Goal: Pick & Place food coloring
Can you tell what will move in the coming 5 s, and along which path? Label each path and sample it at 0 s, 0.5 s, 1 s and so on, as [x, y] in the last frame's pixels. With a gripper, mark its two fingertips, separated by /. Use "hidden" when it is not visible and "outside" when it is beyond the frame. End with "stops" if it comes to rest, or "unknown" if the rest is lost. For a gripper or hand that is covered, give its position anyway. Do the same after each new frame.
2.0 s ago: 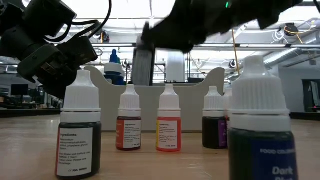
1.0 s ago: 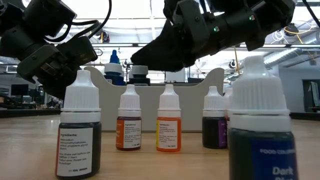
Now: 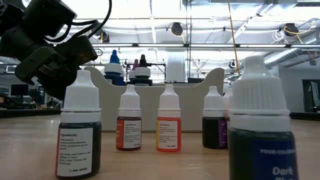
robot's left gripper: [99, 112]/[99, 112] [99, 112]/[99, 112] [99, 112]/[99, 112] [99, 112]/[99, 112] [99, 112]/[99, 112] [99, 112]/[99, 112] [98, 112]/[98, 112] [99, 111]/[99, 111] [101, 110]/[101, 110] [101, 111]/[101, 110] [64, 95]/[64, 94]
robot's right gripper: outside outside outside outside outside outside [168, 54]/[167, 55] [165, 98]/[165, 98] [163, 103]/[163, 103] [169, 61]/[168, 64] [224, 31]/[224, 32]

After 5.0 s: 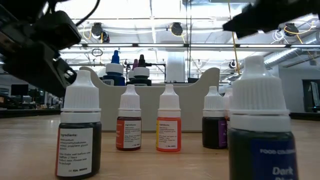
small green food coloring bottle: hidden hidden hidden hidden hidden hidden hidden [203, 11] [183, 69] hidden hidden
robot's left gripper: [64, 95]/[64, 94] [30, 28]/[29, 28] outside [3, 76]/outside outside outside outside [208, 5]/[210, 1] [188, 67]/[188, 65] [189, 94]/[189, 95] [185, 107]/[185, 107]
robot's right gripper: [224, 31]/[224, 32] [236, 51]/[236, 51] [244, 50]/[244, 50] [243, 51]/[243, 51] [243, 51]/[243, 51] [243, 51]/[243, 51] [243, 51]/[243, 51] [244, 52]/[244, 52] [244, 52]/[244, 52] [243, 50]/[243, 50] [240, 36]/[240, 36]

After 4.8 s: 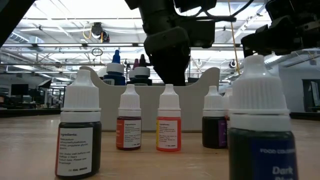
robot's left gripper: [186, 105]/[186, 105] [190, 105]/[191, 106] [198, 96]/[199, 97] [199, 96]/[199, 96] [210, 67]/[211, 66] [213, 43]/[214, 39] [217, 38]/[220, 34] [217, 41]/[225, 24] [222, 16]/outside outside outside
robot's right gripper: [242, 46]/[242, 46] [249, 31]/[248, 31] [266, 26]/[249, 32] [257, 27]/[256, 27] [270, 16]/[254, 23] [267, 13]/[256, 18] [263, 12]/[260, 14] [270, 14]/[255, 20] [268, 15]/[256, 20] [268, 15]/[256, 20] [267, 10]/[256, 15]

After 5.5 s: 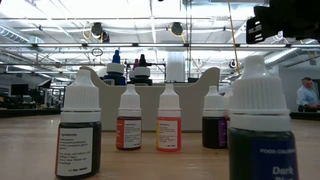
robot's left gripper: outside outside outside outside outside outside outside outside outside [77, 2]/outside [76, 0]/outside
robot's right gripper: [267, 8]/[256, 14] [267, 8]/[256, 14] [267, 8]/[256, 14] [267, 17]/[256, 22] [267, 16]/[256, 22] [268, 16]/[256, 22] [268, 17]/[257, 22] [268, 17]/[257, 23] outside/[259, 3] outside outside

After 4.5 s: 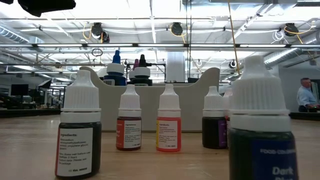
robot's right gripper: outside outside outside outside outside outside outside [182, 18]/[181, 20] [166, 62]/[165, 63] [171, 86]/[171, 86] [172, 97]/[171, 97]

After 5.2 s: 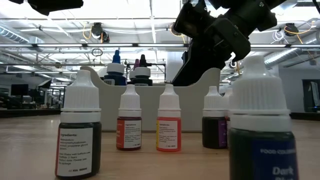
robot's left gripper: [85, 1]/outside [87, 1]/outside outside outside outside [108, 50]/outside [124, 74]/[62, 23] [109, 115]/[48, 110] [106, 120]/[48, 120] [100, 120]/[60, 118] [111, 114]/[75, 109]
robot's right gripper: [172, 97]/[171, 97] [170, 97]/[169, 97] [178, 34]/[176, 37] [241, 22]/[240, 22] [240, 47]/[240, 47] stops

